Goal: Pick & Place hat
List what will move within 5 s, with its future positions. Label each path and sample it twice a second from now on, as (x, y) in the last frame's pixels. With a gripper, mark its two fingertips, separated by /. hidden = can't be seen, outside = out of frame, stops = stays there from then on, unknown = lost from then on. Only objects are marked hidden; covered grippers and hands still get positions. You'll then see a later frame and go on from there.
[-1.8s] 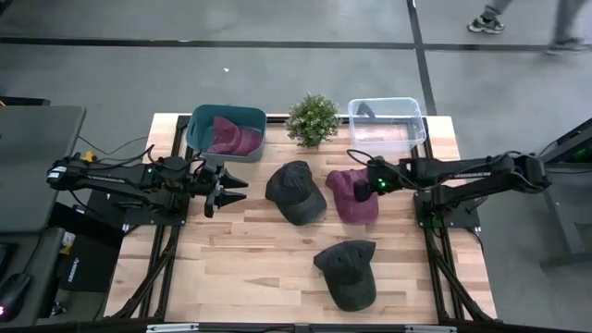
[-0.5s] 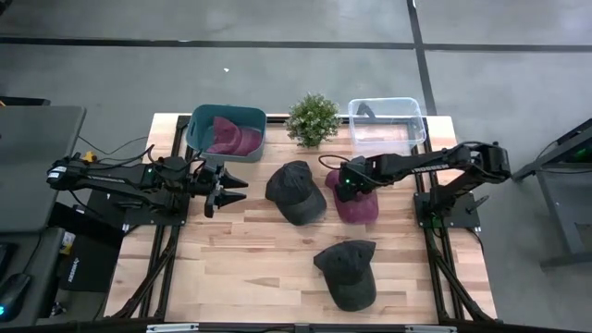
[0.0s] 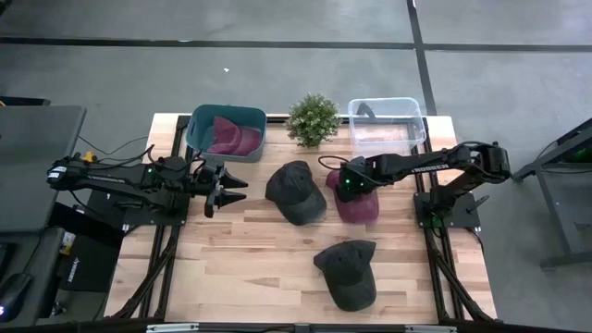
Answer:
maroon baseball cap: (353, 196) (355, 195) (355, 193) (354, 191) (348, 191) (338, 193) (328, 194) (325, 192) (324, 190) (325, 194) (325, 197)
robot's left gripper: (247, 186)/(246, 196) (247, 186)/(246, 196) (247, 186)/(246, 196) (247, 186)/(246, 196) (247, 186)/(246, 196) (247, 186)/(246, 196) (247, 186)/(246, 196) (247, 185)/(246, 196) (247, 179)/(247, 183) (251, 181)/(252, 181) (264, 180)/(267, 178)
robot's right gripper: (352, 190)/(357, 188) (355, 189)/(355, 189) (354, 189)/(354, 189) (355, 190)/(355, 190) (352, 187)/(352, 187) (336, 189)/(336, 189) (333, 192)/(333, 192) (333, 188)/(333, 188) (333, 189)/(333, 189) (332, 193)/(332, 193) (332, 197)/(332, 197)

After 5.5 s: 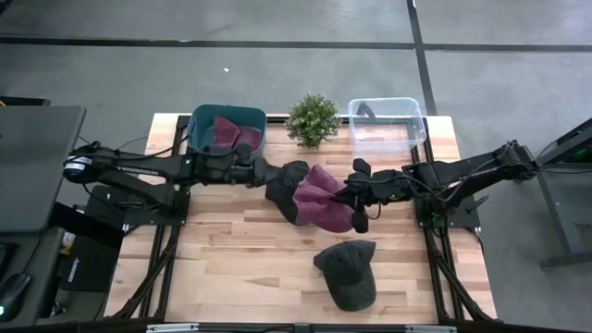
maroon baseball cap: (324, 200) (324, 198) (325, 196) (324, 194) (322, 193) (322, 192) (322, 193) (323, 194) (314, 195) (309, 194) (305, 189)
robot's left gripper: (282, 175)/(288, 172) (296, 182)/(303, 177) (303, 185)/(310, 180) (305, 186)/(312, 180) (306, 185)/(311, 181) (310, 184)/(313, 181) (314, 189)/(317, 186) (317, 189)/(317, 189) (317, 189)/(317, 189) (315, 187)/(315, 187) (305, 179)/(305, 179)
robot's right gripper: (331, 199)/(331, 199) (332, 198)/(332, 198) (332, 194)/(332, 194) (329, 190)/(329, 190) (328, 190)/(328, 190) (328, 190)/(328, 190) (328, 191)/(328, 191) (328, 191)/(328, 191) (328, 194)/(328, 185) (333, 198)/(335, 184) (348, 189)/(349, 184)

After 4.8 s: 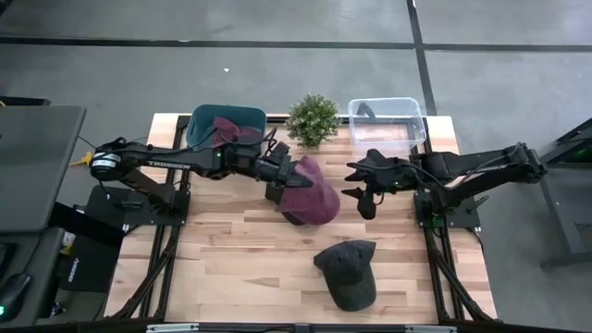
maroon baseball cap: (310, 192) (297, 184) (285, 176) (272, 168) (271, 165) (254, 150) (243, 148) (236, 149) (234, 142) (233, 132) (231, 129)
robot's left gripper: (312, 184)/(312, 184) (289, 160)/(289, 160) (270, 156)/(270, 156) (270, 155)/(270, 155) (270, 153)/(270, 153) (251, 139)/(251, 139) (247, 141)/(247, 141) (230, 139)/(230, 139) (230, 126)/(230, 126) (231, 115)/(231, 115) (229, 109)/(229, 109)
robot's right gripper: (343, 192)/(345, 181) (353, 184)/(353, 184) (348, 193)/(348, 193) (356, 187)/(356, 187) (360, 188)/(360, 188) (359, 190)/(359, 190) (360, 188)/(360, 188) stops

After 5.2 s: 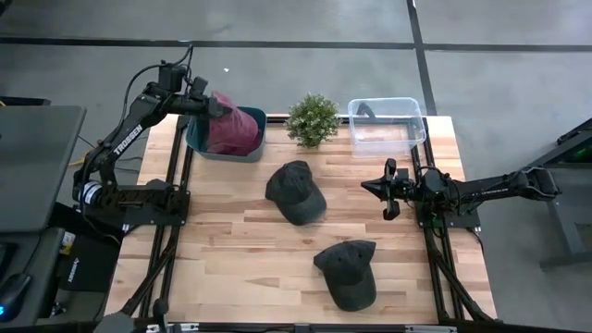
robot's left gripper: (231, 110)/(231, 110) (234, 112)/(234, 112) (242, 117)/(242, 117) (234, 116)/(234, 116) (222, 118)/(222, 118) (222, 118)/(224, 119) (221, 108)/(231, 110) (214, 98)/(224, 98) (225, 126)/(225, 126) (225, 151)/(225, 151) (222, 151)/(222, 151)

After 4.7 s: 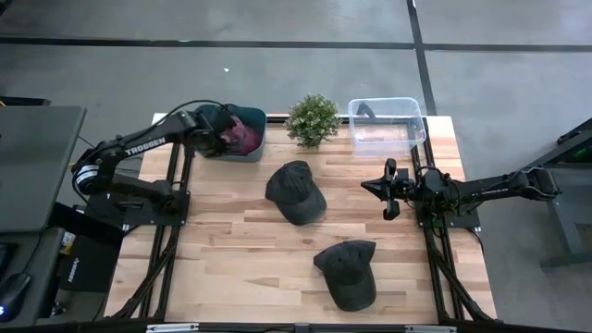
robot's left gripper: (222, 152)/(222, 152) (219, 150)/(219, 150) (214, 150)/(214, 150) (222, 140)/(222, 140) (223, 124)/(223, 124) (226, 129)/(226, 129) (226, 120)/(226, 120) (233, 112)/(233, 112) (248, 143)/(248, 143) (271, 179)/(271, 179) (273, 196)/(273, 196)

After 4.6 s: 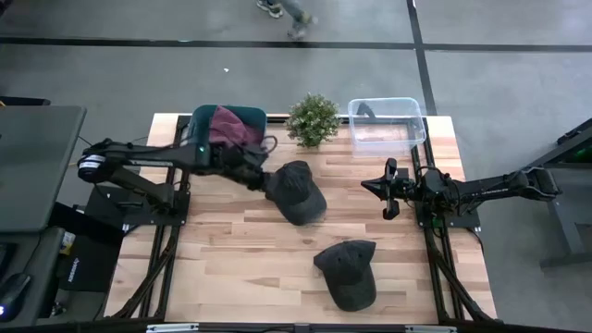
black baseball cap: (296, 192) (296, 192) (296, 192) (296, 192) (296, 192) (296, 192) (296, 192) (302, 194) (309, 196) (311, 196) (310, 192)
robot's left gripper: (277, 186)/(277, 186) (271, 195)/(271, 195) (263, 187)/(265, 188) (265, 194)/(272, 196) (262, 188)/(268, 191) (263, 176)/(269, 180) (267, 180)/(272, 184) (280, 185)/(283, 189) (287, 189)/(289, 191) (292, 188)/(292, 188) (296, 186)/(296, 186)

